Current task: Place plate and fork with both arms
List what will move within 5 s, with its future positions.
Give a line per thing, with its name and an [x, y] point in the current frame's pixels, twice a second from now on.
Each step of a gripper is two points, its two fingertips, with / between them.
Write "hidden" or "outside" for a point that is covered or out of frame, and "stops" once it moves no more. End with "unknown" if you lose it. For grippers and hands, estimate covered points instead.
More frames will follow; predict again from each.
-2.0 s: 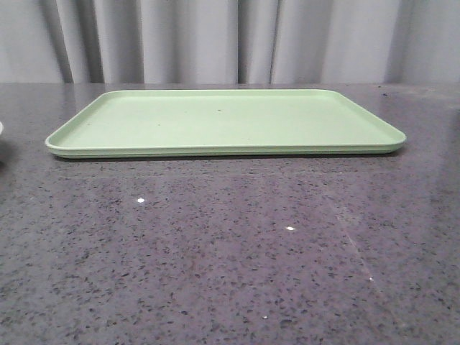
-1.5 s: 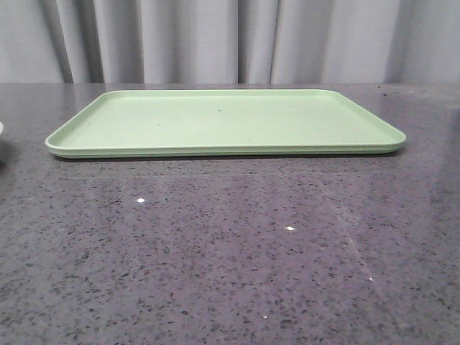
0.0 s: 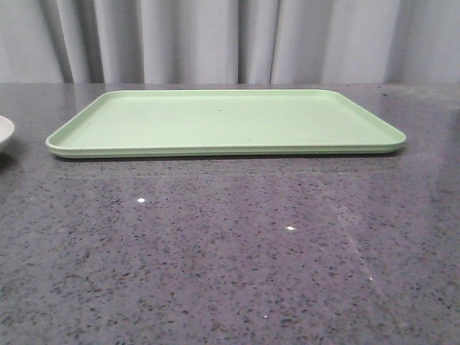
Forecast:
pale pink plate: [5, 132] [17, 83] [32, 38] [106, 47] [203, 83] [219, 99] [212, 105] [218, 106] [222, 106] [223, 110] [223, 112]
yellow fork: hidden [7, 58] [20, 33] [111, 42] [221, 81] [239, 97] [233, 105] [238, 103] [241, 102] [242, 107] [242, 110]
light blue spoon: hidden hidden [1, 19] [78, 40] [190, 81] [209, 97] [202, 103] [208, 105] [211, 105] stops
robot's left gripper: outside outside outside [9, 38]/[11, 36] [136, 85]/[138, 84] [151, 107]/[152, 105] [143, 111]/[145, 110] [146, 122]/[148, 121] [154, 123]/[156, 122] [151, 127]/[160, 121] [144, 126]/[174, 106]

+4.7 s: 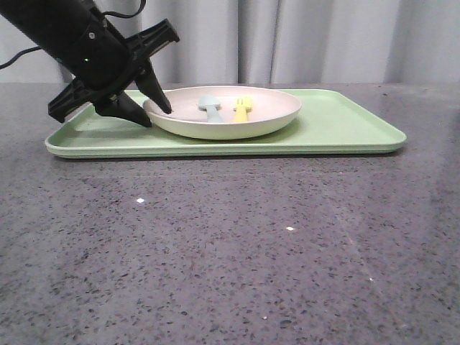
robot's left gripper: [148, 128]/[165, 116] [145, 122]/[180, 99] [112, 59]/[151, 39] outside outside outside stops
robot's right gripper: outside outside outside outside outside outside outside outside outside [235, 58]/[269, 58] [224, 91]/[258, 92]

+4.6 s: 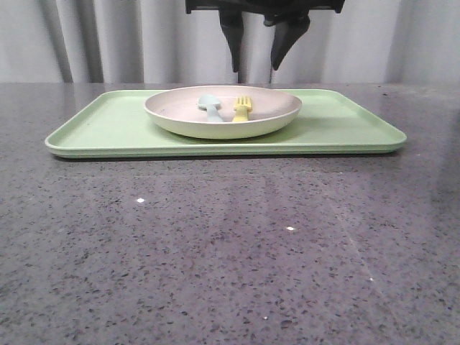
yellow fork: [242, 110] [242, 110] [242, 110] [242, 110] [242, 110] [244, 108] [246, 86] [259, 62] [293, 54] [322, 82] [330, 104]
robot's right gripper: [233, 62]/[268, 63] [224, 91]/[258, 92] [224, 95]/[257, 96] [223, 115]/[256, 115] [230, 115]/[245, 115] [231, 114]/[244, 114] [229, 81]/[243, 82] [243, 53]/[257, 53] [274, 51]/[288, 50] [315, 76]/[329, 75] [318, 108]/[332, 106]

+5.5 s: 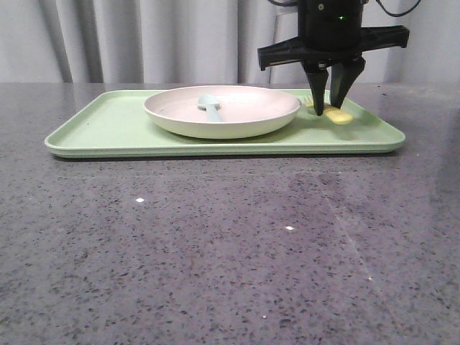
yellow fork: [329, 111] [330, 112] [330, 112] [329, 111] [329, 115] [328, 118] stops
robot's right gripper: [318, 109]/[331, 107] [318, 109]/[332, 107] [318, 110]/[332, 108] [317, 109]/[331, 108] [317, 109]/[331, 108] [315, 116]/[329, 115] [313, 117]/[330, 115] [313, 111]/[330, 109] [333, 24]/[352, 22] outside outside

